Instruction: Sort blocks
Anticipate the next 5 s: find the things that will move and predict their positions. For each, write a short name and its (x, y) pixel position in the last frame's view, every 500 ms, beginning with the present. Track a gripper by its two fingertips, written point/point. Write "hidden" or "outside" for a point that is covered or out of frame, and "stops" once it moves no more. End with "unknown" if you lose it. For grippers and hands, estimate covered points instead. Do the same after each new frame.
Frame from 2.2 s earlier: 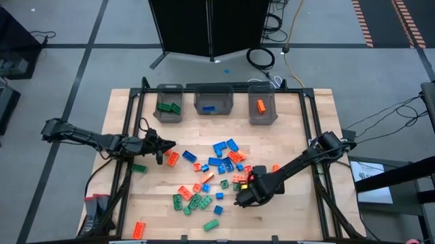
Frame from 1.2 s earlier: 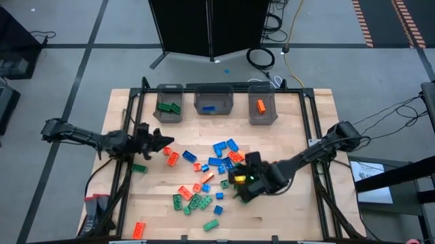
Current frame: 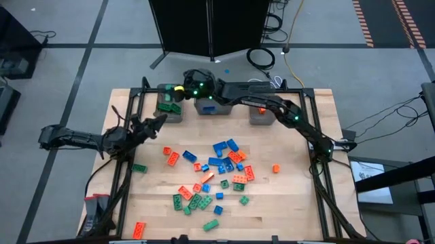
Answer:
long green brick: (168, 94) (170, 91) (167, 96) (167, 94) (166, 96) (164, 92) (168, 100) (172, 108) stops
robot's left gripper: (167, 116)/(167, 116) (167, 112)/(167, 112) (169, 111)/(169, 111) (168, 110)/(168, 110) (169, 110)/(169, 110) (164, 101)/(164, 101) (161, 97)/(161, 97) (167, 101)/(167, 101) (176, 117)/(176, 117) (177, 119)/(177, 119) (177, 133)/(177, 133)
robot's right gripper: (166, 89)/(171, 88) (168, 88)/(172, 87) (165, 92)/(170, 91) (164, 89)/(168, 88) (163, 91)/(167, 90) (164, 91)/(168, 90) (169, 93)/(174, 93) (169, 101)/(171, 100) (231, 169)/(232, 163) (246, 197)/(250, 190) (238, 210)/(243, 205)

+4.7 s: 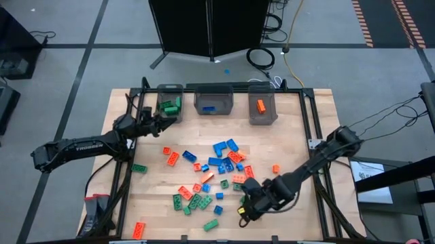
robot's left gripper: (177, 119)/(177, 119) (172, 140)/(171, 140) (174, 134)/(174, 134) (175, 135)/(175, 135) (175, 136)/(175, 136) (177, 138)/(177, 138) (177, 138)/(177, 138) (177, 138)/(177, 138) (177, 139)/(177, 139) (178, 137)/(178, 137) (174, 129)/(174, 129)
robot's right gripper: (245, 205)/(250, 201) (237, 208)/(242, 204) (227, 199)/(231, 193) (235, 201)/(242, 191) (243, 200)/(251, 190) (242, 200)/(250, 190) (240, 203)/(247, 193) (240, 205)/(247, 195) (245, 201)/(248, 197) (225, 185)/(227, 180) (194, 99)/(198, 96)

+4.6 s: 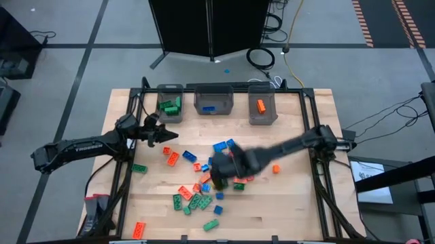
small green brick: hidden hidden (173, 103) (174, 109) (175, 116) stops
medium green brick: (239, 186) (239, 186) (239, 186) (239, 186) (239, 186) (239, 186) hidden hidden hidden hidden (182, 101)
robot's right gripper: (215, 166)/(218, 161) (190, 91)/(193, 88) (168, 102)/(171, 100) (167, 107)/(174, 101) (185, 118)/(189, 110) (234, 176)/(237, 163) (233, 195)/(236, 183) (236, 196)/(239, 184) (240, 189)/(242, 184) (222, 181)/(223, 178) (180, 103)/(181, 100)

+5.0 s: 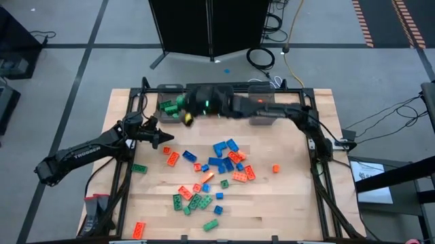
medium green brick: (182, 101) (179, 100) (175, 99) (172, 98) (171, 99) (171, 99) (171, 97) (174, 88) (171, 91) (167, 99) (168, 120)
robot's left gripper: (173, 138)/(173, 138) (173, 138)/(173, 138) (173, 138)/(173, 138) (174, 119)/(174, 119) (171, 111)/(171, 111) (169, 108)/(169, 108) (165, 103)/(165, 103) (168, 106)/(168, 106) (170, 109)/(170, 109) (169, 105)/(169, 105) (165, 100)/(165, 100)
robot's right gripper: (180, 103)/(181, 100) (172, 92)/(174, 91) (169, 101)/(174, 97) (167, 102)/(172, 98) (166, 102)/(172, 98) (165, 104)/(171, 101) (165, 107)/(170, 103) (171, 84)/(177, 84) (165, 95)/(170, 94) (162, 100)/(166, 99) (163, 105)/(167, 104)

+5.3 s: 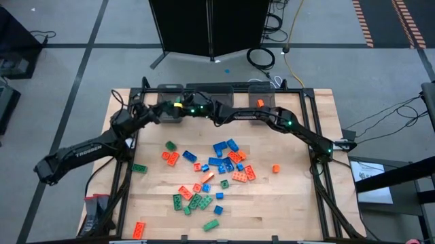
medium green brick: (171, 146) (171, 148) (171, 148) (171, 148) (171, 148) (171, 148) (171, 150) (167, 144) (162, 91) (163, 87) (163, 87)
robot's left gripper: (167, 102)/(167, 102) (169, 118)/(169, 118) (162, 117)/(162, 117) (146, 110)/(146, 110) (137, 113)/(137, 113) (137, 113)/(137, 113) (137, 116)/(137, 116) (137, 115)/(137, 115) (141, 108)/(141, 108) (160, 101)/(160, 101) (164, 95)/(164, 95)
robot's right gripper: (161, 106)/(165, 105) (176, 154)/(178, 152) (172, 161)/(172, 154) (167, 143)/(169, 134) (168, 144)/(170, 135) (167, 146)/(170, 138) (171, 152)/(174, 144) (166, 143)/(167, 141) (162, 90)/(163, 90) (165, 86)/(168, 85) (164, 87)/(166, 86)

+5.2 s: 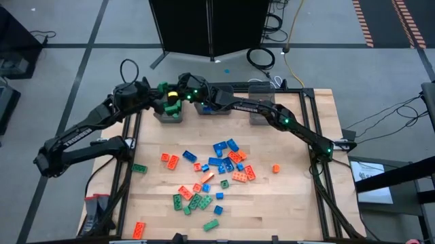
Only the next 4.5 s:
medium green brick: (162, 87) (163, 98) stops
long red-orange brick: (173, 163) (173, 163) (173, 163) (173, 163) (173, 163) (173, 163) (173, 163) (173, 163) (179, 163) (188, 165)
robot's left gripper: (163, 93)/(163, 93) (158, 90)/(158, 90) (156, 107)/(156, 107) (143, 132)/(143, 132) (151, 137)/(151, 137) (148, 158)/(148, 158) (141, 166)/(141, 166) (141, 174)/(141, 174) (167, 165)/(167, 165) (151, 156)/(151, 156)
robot's right gripper: (163, 88)/(166, 86) (164, 91)/(167, 89) (169, 110)/(171, 108) (205, 131)/(206, 129) (228, 111)/(228, 111) (236, 103)/(236, 103) (236, 103)/(236, 103) (237, 105)/(237, 105) stops

